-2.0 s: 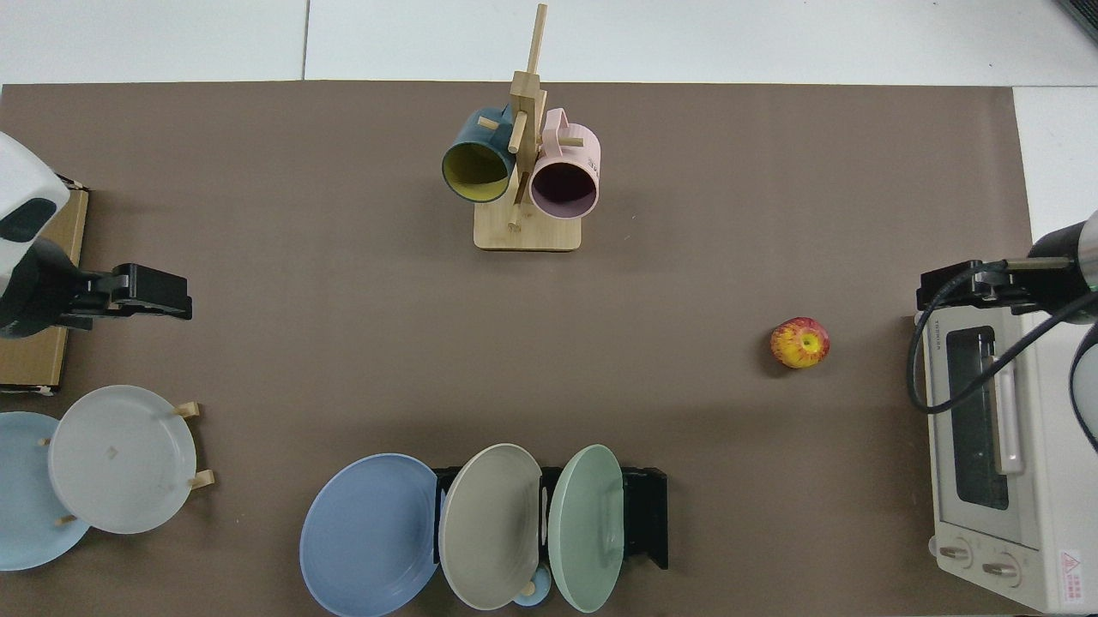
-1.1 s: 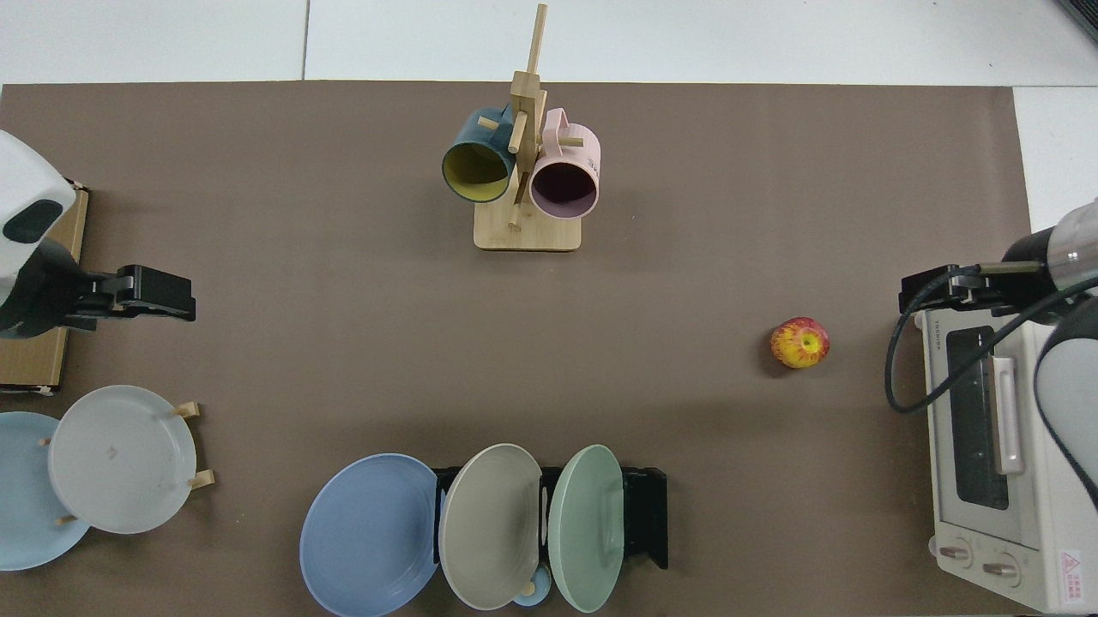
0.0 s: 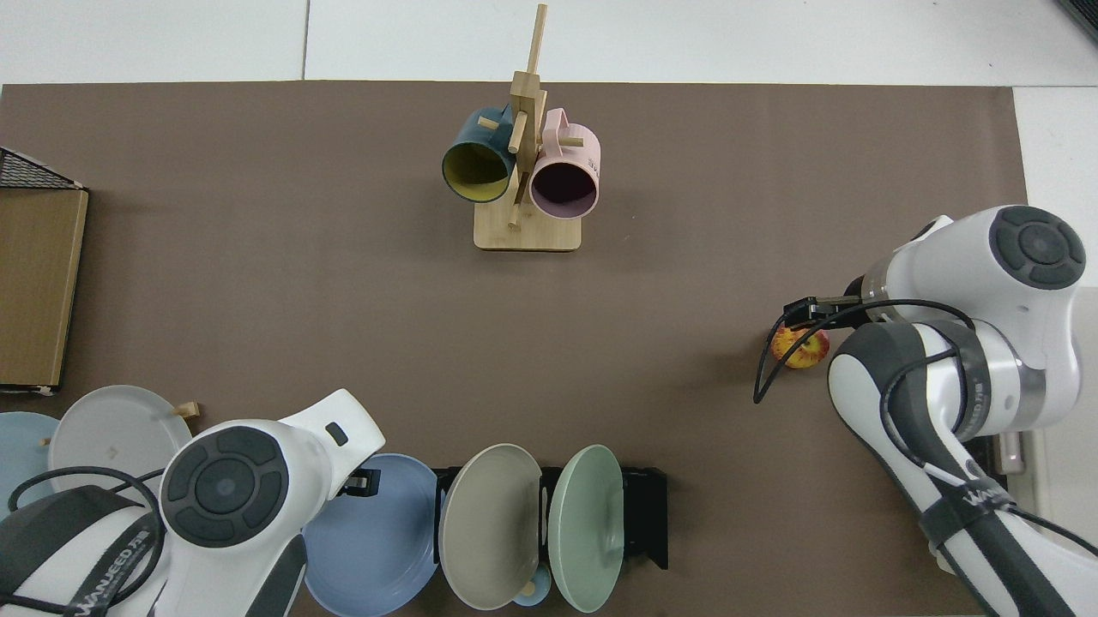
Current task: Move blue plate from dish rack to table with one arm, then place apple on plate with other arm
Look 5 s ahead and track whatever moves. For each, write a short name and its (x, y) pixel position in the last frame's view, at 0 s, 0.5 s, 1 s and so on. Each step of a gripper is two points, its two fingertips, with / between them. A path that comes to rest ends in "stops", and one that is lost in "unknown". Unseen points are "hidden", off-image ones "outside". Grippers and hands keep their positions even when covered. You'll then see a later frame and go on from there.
blue plate: (369, 535) (369, 535) (370, 528) (363, 504) (322, 432) (365, 322) (465, 305) (528, 337) (525, 350) stops
red-yellow apple: (799, 343) (799, 343) (799, 343) (799, 343) (799, 338) (809, 316) (832, 298) (833, 297) (828, 298) (824, 298) (771, 306)
robot's left gripper: (353, 480)/(274, 474) (354, 497)/(279, 488) (327, 494)/(306, 491) (304, 483)/(299, 482) (251, 424)/(246, 423) (281, 330)/(277, 331) (405, 316)/(402, 317) (469, 359)/(466, 360) (466, 362)/(462, 364) (462, 348)/(414, 364) (352, 337)/(274, 353)
robot's right gripper: (863, 325)/(797, 325) (847, 331)/(783, 331) (825, 337)/(765, 338) (818, 345)/(765, 346) (813, 338)/(767, 339) (825, 308)/(777, 309) (860, 297)/(804, 295) (855, 297)/(799, 295) (852, 297)/(796, 295) (852, 297)/(796, 295) (800, 298)/(744, 292)

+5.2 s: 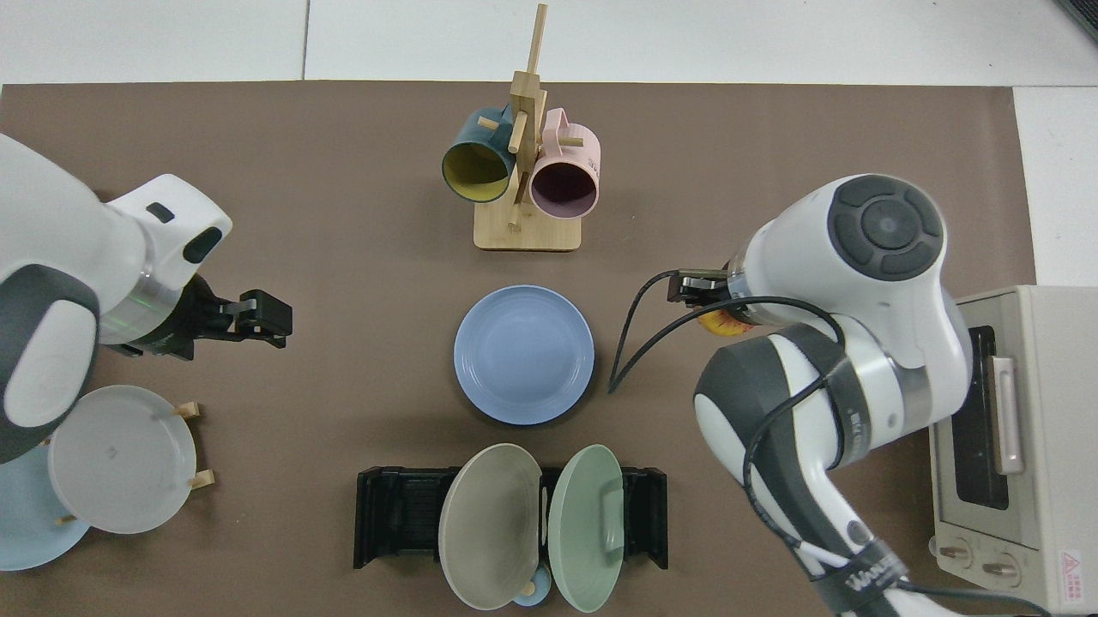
red-yellow apple: (729, 312) (614, 338) hidden hidden hidden (520, 346) stops
robot's left gripper: (279, 340)/(194, 352) (173, 338)/(81, 347) (172, 335)/(78, 343) (176, 334)/(83, 342) (178, 333)/(84, 341) (178, 328)/(85, 336) (173, 320)/(81, 330) (162, 318)/(71, 329) stops
robot's right gripper: (747, 310)/(691, 302) (631, 345)/(579, 334) (567, 355)/(519, 343) (551, 358)/(505, 346) (549, 354)/(490, 338) (583, 298)/(520, 275) (707, 251)/(638, 233) (877, 236)/(804, 233) (979, 275)/(899, 272) (938, 278)/(853, 267) (999, 290)/(911, 288)

